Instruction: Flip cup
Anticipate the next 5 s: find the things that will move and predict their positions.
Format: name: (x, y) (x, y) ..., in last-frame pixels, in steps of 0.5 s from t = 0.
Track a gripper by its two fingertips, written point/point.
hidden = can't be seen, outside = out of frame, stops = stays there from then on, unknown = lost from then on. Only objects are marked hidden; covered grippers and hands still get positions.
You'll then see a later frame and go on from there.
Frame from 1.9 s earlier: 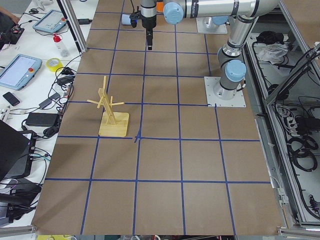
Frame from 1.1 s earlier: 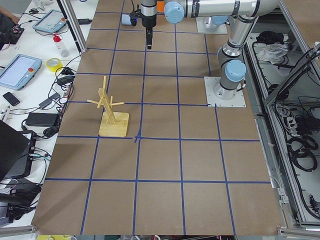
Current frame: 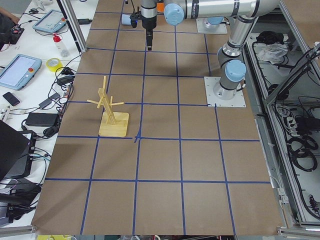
light blue cup: (127, 20) (127, 20) (127, 20) (127, 20) (127, 20) (127, 19) (126, 19) (126, 19) (129, 30) (132, 39) (136, 45)
robot's right gripper: (128, 4)/outside (125, 14)/(126, 7) (125, 20)/(126, 14) (126, 24)/(127, 17) (126, 26)/(127, 20) (125, 26)/(126, 21) (125, 24)/(125, 22) (123, 25)/(123, 24) (127, 37)/(126, 35) (131, 45)/(129, 43) (138, 52)/(135, 51)

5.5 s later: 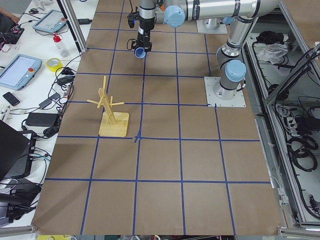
robot's left gripper: (146, 52)/(146, 43) (147, 53)/(147, 43) (147, 53)/(147, 43) (147, 53)/(147, 43) (147, 55)/(147, 45) (147, 56)/(147, 46) (145, 58)/(145, 47) (138, 60)/(138, 48) (138, 59)/(138, 47) (140, 60)/(140, 49) (141, 60)/(141, 49)
robot's right gripper: (142, 57)/(139, 56) (143, 57)/(140, 57) (144, 58)/(140, 57) (145, 58)/(140, 58) (148, 58)/(138, 57) (146, 47)/(135, 45) (144, 21)/(133, 18) (146, 1)/outside outside outside outside

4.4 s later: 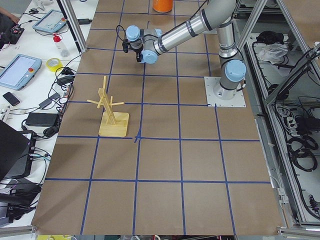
light blue cup: (142, 56) hidden hidden hidden (129, 58) (123, 66) (118, 74) (118, 78) stops
robot's left gripper: (140, 60)/(140, 48) (141, 61)/(141, 49) (141, 59)/(141, 51) (135, 52)/(135, 51) (129, 55)/(129, 55) (123, 62)/(123, 62) (119, 73)/(119, 72) (119, 76)/(120, 76) (120, 78)/(120, 74) (120, 74)/(120, 64) (127, 57)/(128, 47)

